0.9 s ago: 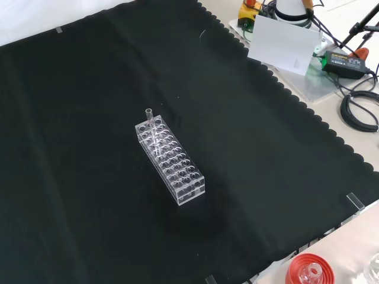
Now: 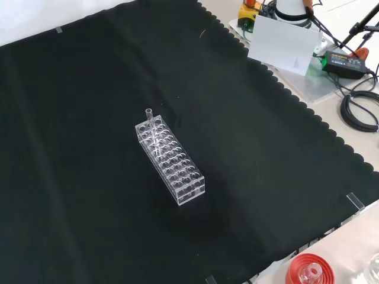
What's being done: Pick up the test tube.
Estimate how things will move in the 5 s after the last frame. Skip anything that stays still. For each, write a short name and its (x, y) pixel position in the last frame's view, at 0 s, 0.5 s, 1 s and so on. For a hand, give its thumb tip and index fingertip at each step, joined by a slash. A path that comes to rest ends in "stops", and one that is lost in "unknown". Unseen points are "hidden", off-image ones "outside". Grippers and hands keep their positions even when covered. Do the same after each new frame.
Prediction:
white five-fingered robot hand: outside outside outside outside (165, 10)/(124, 4) (159, 47)/(118, 47) (160, 75)/(121, 80) (164, 93)/(127, 101) (166, 103)/(131, 112) (164, 107)/(133, 117) (163, 111)/(137, 119)

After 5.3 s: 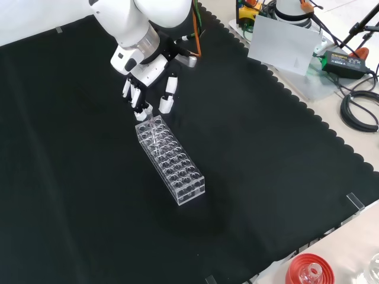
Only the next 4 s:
clear glass test tube: (154, 135) (155, 135) (156, 134) (155, 134) (155, 133) (153, 125) (150, 114) (144, 98) (142, 87)
white five-fingered robot hand: (163, 112)/(141, 119) (161, 115)/(142, 122) (160, 115)/(147, 121) (157, 114)/(146, 119) (157, 113)/(146, 118) (156, 106)/(145, 111) (154, 97)/(142, 102) (149, 83)/(137, 87) (147, 71)/(134, 75)

